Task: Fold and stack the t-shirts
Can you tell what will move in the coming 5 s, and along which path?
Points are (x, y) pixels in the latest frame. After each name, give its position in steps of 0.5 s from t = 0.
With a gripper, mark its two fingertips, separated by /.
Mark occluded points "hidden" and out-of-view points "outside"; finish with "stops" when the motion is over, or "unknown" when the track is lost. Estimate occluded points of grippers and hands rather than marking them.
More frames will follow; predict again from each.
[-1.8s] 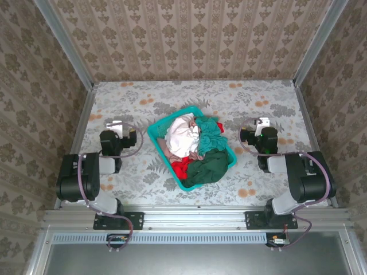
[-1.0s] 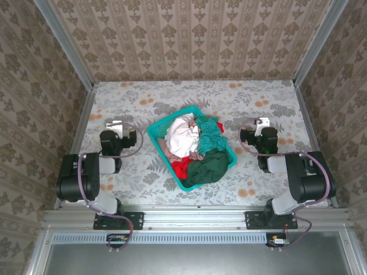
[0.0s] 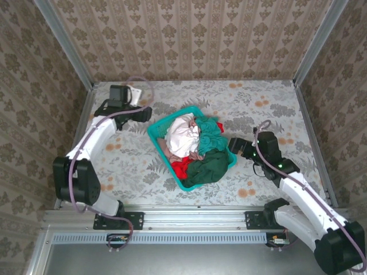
teal plastic basket: (191, 148) (189, 146) (187, 144) (158, 117) (131, 97) (120, 95) stops
white t-shirt: (182, 136) (181, 134) (179, 132) (150, 109) (123, 92) (111, 91) (111, 91) (111, 91) (111, 91) (111, 90) (110, 86)
dark green t-shirt: (207, 168) (206, 165) (206, 162) (183, 128) (159, 98) (147, 91) stops
teal t-shirt: (210, 135) (208, 132) (206, 129) (173, 101) (142, 78) (128, 74) stops
robot's left gripper: (131, 108)/(147, 112) (160, 118)/(166, 124) (159, 123)/(160, 125) (117, 108)/(120, 109) (93, 99)/(95, 99) (76, 97)/(93, 96) (78, 87)/(99, 86) (120, 94)/(131, 97) (115, 94)/(125, 96) (115, 89)/(116, 90) (115, 90)/(123, 91)

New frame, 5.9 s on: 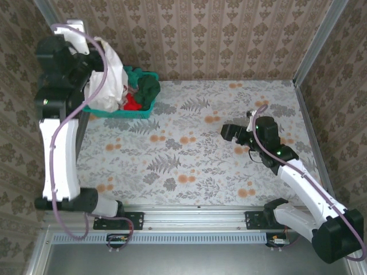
white t-shirt: (107, 79) (183, 102) (213, 130) (214, 137) (216, 138) (215, 138) (214, 133) (207, 119) (198, 111) (199, 126) (203, 135)
robot's left gripper: (100, 43)/(100, 43) (187, 46)/(187, 46) (150, 77)/(165, 78) (165, 113)/(181, 117) (182, 132)/(191, 136) (189, 126)/(189, 126) (178, 101)/(178, 101) (142, 62)/(142, 62) (66, 28)/(66, 28) (114, 19)/(114, 19) (166, 74)/(178, 77)
robot's right gripper: (223, 128)/(240, 131) (205, 117)/(219, 113) (218, 121)/(235, 119) (233, 129)/(247, 132) (240, 117)/(253, 121) (238, 112)/(249, 116) (244, 110)/(244, 111) (269, 80)/(269, 81) (327, 76)/(328, 76) (291, 72)/(292, 72) (265, 93)/(266, 93)

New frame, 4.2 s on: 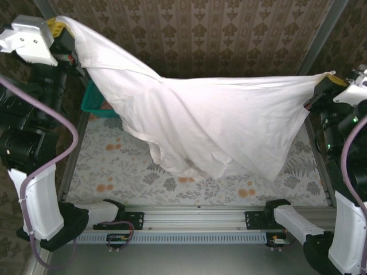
teal plastic basket: (120, 95) (120, 95) (120, 95) (120, 95) (118, 95) (113, 94) (108, 93) (108, 93) (107, 94) (102, 108) (122, 102)
white t-shirt: (198, 112) (200, 135) (205, 136) (209, 137) stops
dark green t-shirt: hidden hidden hidden hidden (145, 91) (140, 90) (135, 90) (135, 90) (134, 91) (129, 105) (147, 107)
teal t-shirt: hidden hidden hidden hidden (126, 74) (121, 74) (116, 74) (116, 74) (115, 74) (110, 87) (136, 86)
robot's left gripper: (62, 20)/(63, 20) (152, 39)/(152, 39) (161, 76)/(178, 81) (168, 79)/(184, 84) (158, 99)/(170, 100) (154, 97)/(168, 98) (154, 128)/(171, 130) (134, 100)/(149, 100) (132, 108)/(138, 109) (129, 125)/(132, 126) (142, 128)/(143, 130)
robot's right gripper: (328, 76)/(328, 76) (270, 84)/(271, 84) (263, 89)/(275, 91) (244, 109)/(259, 112) (244, 118)/(260, 121) (242, 128)/(259, 133) (234, 150)/(251, 152) (229, 149)/(246, 151) (229, 149)/(246, 150) stops

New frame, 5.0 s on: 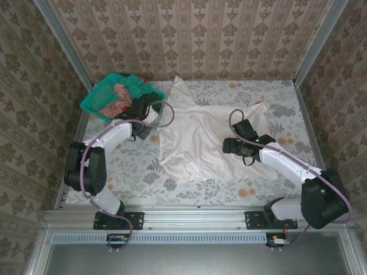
teal plastic basket: (122, 102) (124, 104) (124, 104) (116, 105) (105, 108) (99, 108) (99, 107) (98, 104) (98, 99) stops
dark green t-shirt: (147, 107) (143, 112) (143, 112) (128, 118) (106, 125) (97, 127) (99, 124) (99, 121) (98, 116) stops
teal t-shirt: (136, 86) (138, 88) (138, 88) (132, 94) (121, 101) (114, 103) (114, 101) (113, 98) (112, 93) stops
robot's left gripper: (141, 128)/(143, 130) (115, 116)/(135, 125) (186, 100)/(203, 103) (169, 108)/(183, 107) (143, 123)/(158, 121) (136, 139)/(154, 135) (99, 164)/(111, 152) (95, 144)/(106, 134) (127, 142)/(141, 136) (154, 122)/(166, 121) (155, 110)/(155, 110)
robot's right gripper: (227, 147)/(244, 149) (227, 145)/(243, 147) (227, 144)/(244, 146) (232, 143)/(250, 145) (232, 143)/(249, 146) (231, 144)/(248, 147) (230, 143)/(247, 145) (229, 143)/(248, 145) (220, 158)/(238, 157) (248, 117)/(262, 120) (258, 106)/(258, 106)

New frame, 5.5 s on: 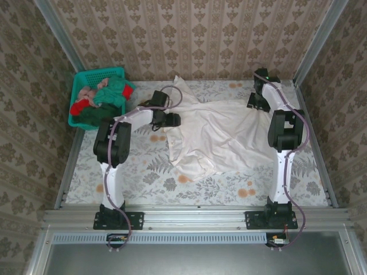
white t-shirt: (217, 134) (206, 129) (197, 125) (197, 125) (197, 125) (197, 125) (195, 122) (199, 126) (202, 132) (204, 137) (204, 137)
robot's left gripper: (166, 124)/(177, 123) (163, 114)/(163, 114) (143, 107)/(154, 106) (167, 158)/(180, 163) (184, 163)/(192, 167) (186, 156)/(191, 158) (184, 153)/(184, 153) (162, 145)/(162, 146) (156, 149)/(172, 162) (157, 120)/(170, 121) (155, 109)/(165, 110)
robot's right gripper: (253, 107)/(264, 110) (254, 126)/(271, 132) (245, 151)/(261, 156) (246, 156)/(256, 159) (249, 155)/(251, 156) (249, 155)/(250, 155) (251, 148)/(251, 148) (259, 130)/(260, 130) (262, 143)/(271, 146) (243, 124)/(254, 126) (253, 108)/(260, 110)

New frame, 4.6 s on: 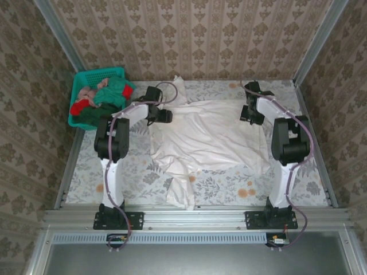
white t-shirt: (204, 137) (204, 137) (204, 135) (206, 128) (206, 127) (204, 127) (202, 128) (199, 127) (196, 126) (193, 124) (193, 125)
robot's left gripper: (158, 119)/(169, 119) (155, 110)/(166, 111) (146, 120)/(159, 120) (149, 135)/(161, 135) (164, 142)/(175, 143) (161, 145)/(161, 145) (152, 138)/(153, 138) (149, 137)/(149, 137) (144, 136)/(144, 136) (139, 131)/(139, 131) (133, 137)/(143, 136)
robot's right gripper: (246, 120)/(256, 122) (252, 107)/(258, 108) (255, 103)/(255, 103) (258, 81)/(262, 83) (258, 115)/(269, 119) (261, 135)/(269, 137) (251, 141)/(261, 143) (247, 144)/(255, 145) (250, 142)/(250, 142) (258, 125)/(266, 128) (247, 144)/(258, 146)

